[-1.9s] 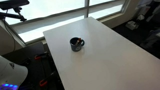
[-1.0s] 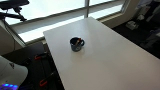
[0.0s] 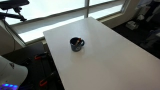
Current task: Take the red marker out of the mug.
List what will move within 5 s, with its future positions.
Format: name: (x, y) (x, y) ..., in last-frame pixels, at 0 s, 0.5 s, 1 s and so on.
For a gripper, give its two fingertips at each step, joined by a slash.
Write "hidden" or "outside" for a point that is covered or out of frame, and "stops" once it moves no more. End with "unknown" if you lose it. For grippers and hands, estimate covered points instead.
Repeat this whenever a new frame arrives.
gripper: outside (74, 5)/(66, 5) (75, 15)/(67, 14) (75, 20)/(68, 19) (77, 26)/(69, 23) (80, 31)/(72, 27) (81, 35)/(73, 31) (81, 37)/(73, 33) (81, 39)/(74, 35) (82, 41)/(74, 37) (82, 42)/(76, 39)

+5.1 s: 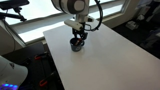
red-capped marker: (77, 43) (77, 44) (78, 45) (79, 42) (82, 37) (86, 33) (91, 36) (97, 43) (96, 50) (92, 55) (90, 57)
gripper: (82, 43)/(76, 39) (82, 43)/(80, 41) (82, 43)/(80, 42) (83, 41)/(82, 41) (85, 33)/(84, 32) (89, 28)/(87, 27) (96, 32)/(94, 32) (102, 39)/(100, 39) (100, 47)/(98, 46) (97, 52)/(95, 51) (94, 55)/(92, 54)

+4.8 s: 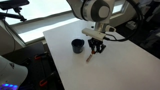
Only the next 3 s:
red-capped marker: (90, 57) (89, 58) (89, 59) (90, 60) (91, 61) (91, 63) (94, 65)

